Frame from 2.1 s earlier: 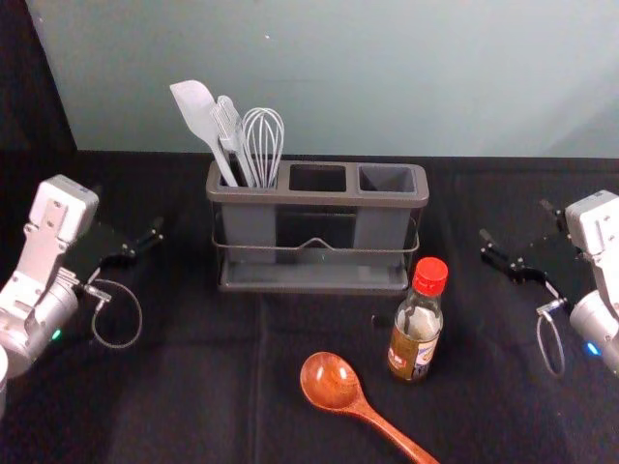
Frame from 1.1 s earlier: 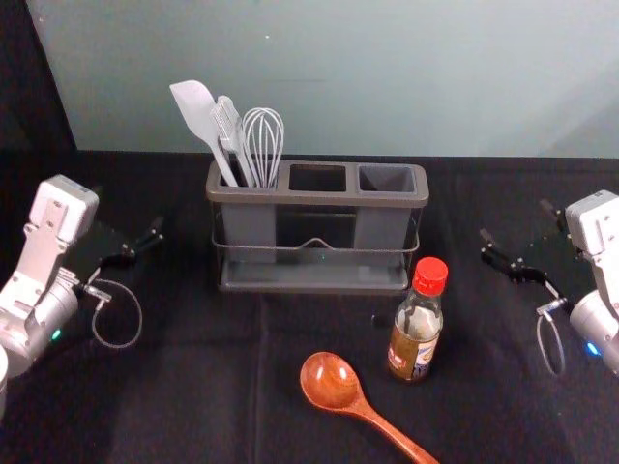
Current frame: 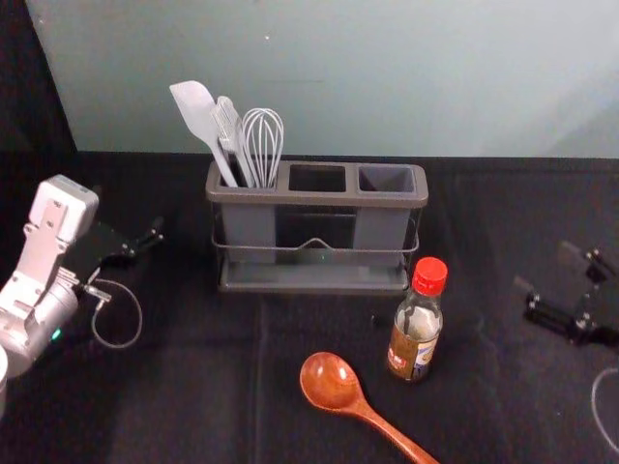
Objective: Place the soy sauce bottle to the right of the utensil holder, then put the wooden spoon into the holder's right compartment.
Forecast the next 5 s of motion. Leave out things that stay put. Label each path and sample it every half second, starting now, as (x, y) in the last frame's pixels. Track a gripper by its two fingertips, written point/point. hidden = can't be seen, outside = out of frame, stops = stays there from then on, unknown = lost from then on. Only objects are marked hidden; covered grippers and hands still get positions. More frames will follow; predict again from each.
soy sauce bottle with red cap: (417, 323) (417, 323) (417, 323) (417, 323) (417, 323) (417, 323) (417, 323) (418, 321) (424, 316) (458, 297) (480, 266)
robot's right gripper: (513, 289)/(558, 253) (490, 343)/(524, 289) (437, 328)/(471, 273) (412, 302)/(447, 251) (399, 296)/(434, 248) (390, 293)/(424, 244) (390, 292)/(424, 244) (396, 281)/(416, 252) (401, 277)/(414, 258) (438, 257)/(453, 238) (474, 220)/(491, 204)

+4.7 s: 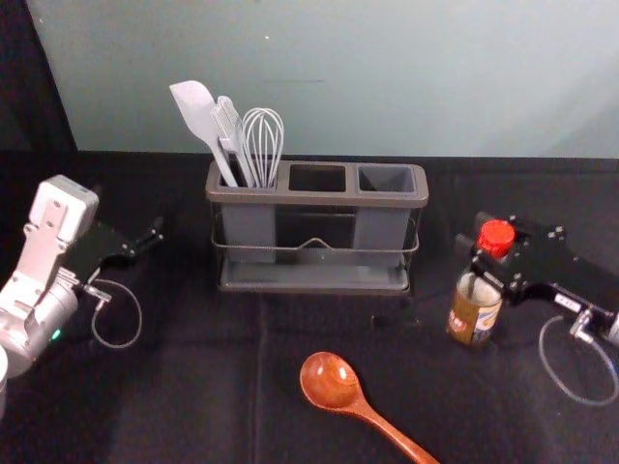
soy sauce bottle with red cap: (479, 286) (481, 252) (467, 239) (457, 230) stops
robot's right gripper: (459, 244)/(475, 226) (467, 207)/(483, 193) (449, 190)/(465, 176) (442, 188)/(458, 174) (444, 188)/(461, 174) (442, 189)/(459, 176) (434, 195)/(466, 170) (430, 201)/(472, 166) (436, 195)/(480, 160) (451, 189)/(498, 149) (444, 263)/(489, 214)

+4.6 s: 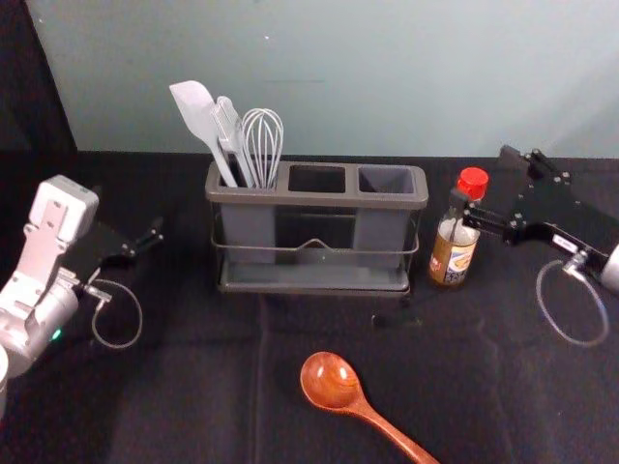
wooden spoon: (361, 406) (361, 406) (361, 406) (361, 406) (361, 406) (361, 406) (361, 406) (361, 406) (361, 406) (363, 405) (359, 382)
robot's right gripper: (454, 198)/(501, 157) (437, 277)/(481, 228) (371, 351)/(409, 297) (335, 403)/(369, 346) (314, 408)/(348, 354) (310, 406)/(344, 353) (307, 406)/(340, 354) (303, 405)/(335, 352) (302, 405)/(336, 353) (305, 401)/(332, 356) (302, 392)/(329, 347)

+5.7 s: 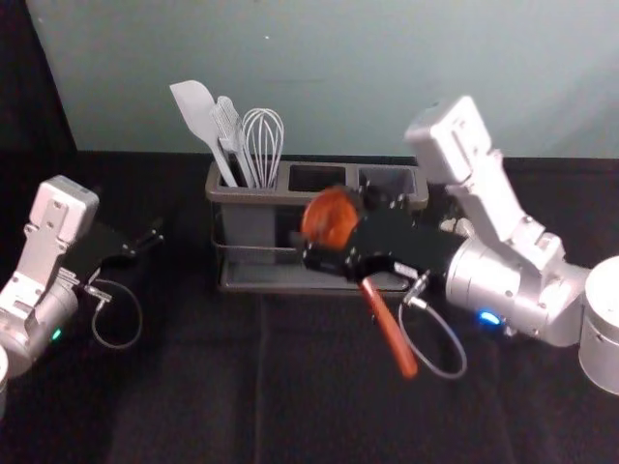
wooden spoon: (354, 264) (368, 168) (386, 83) (382, 62) (377, 73) (375, 104) (379, 132) (380, 149) (379, 163) (378, 172) (374, 172)
robot's right gripper: (296, 244)/(336, 198) (320, 135)/(369, 95) (343, 41)/(398, 8) (338, 19)/outside (333, 32)/(384, 2) (334, 67)/(383, 39) (338, 96)/(385, 69) (340, 113)/(387, 87) (341, 121)/(387, 95) (337, 124)/(392, 93) (337, 124)/(392, 92)

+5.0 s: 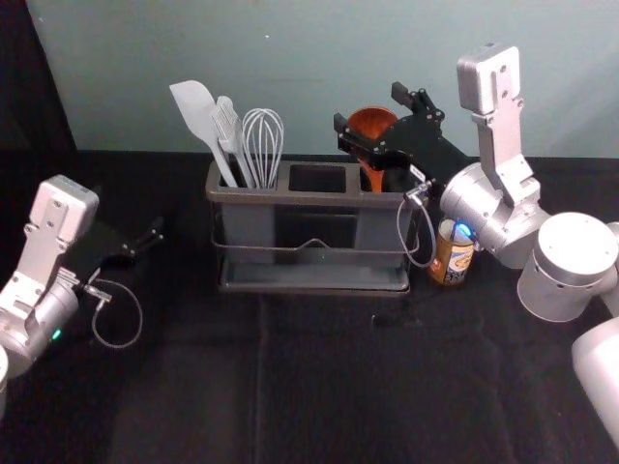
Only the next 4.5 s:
robot's right gripper: (337, 124)/(392, 92) (342, 116)/(400, 83) (364, 80)/(429, 46) (453, 83)/(528, 54) (508, 154)/(580, 133) (504, 212)/(572, 193) (485, 247)/(550, 229) (474, 254)/(537, 235) stops

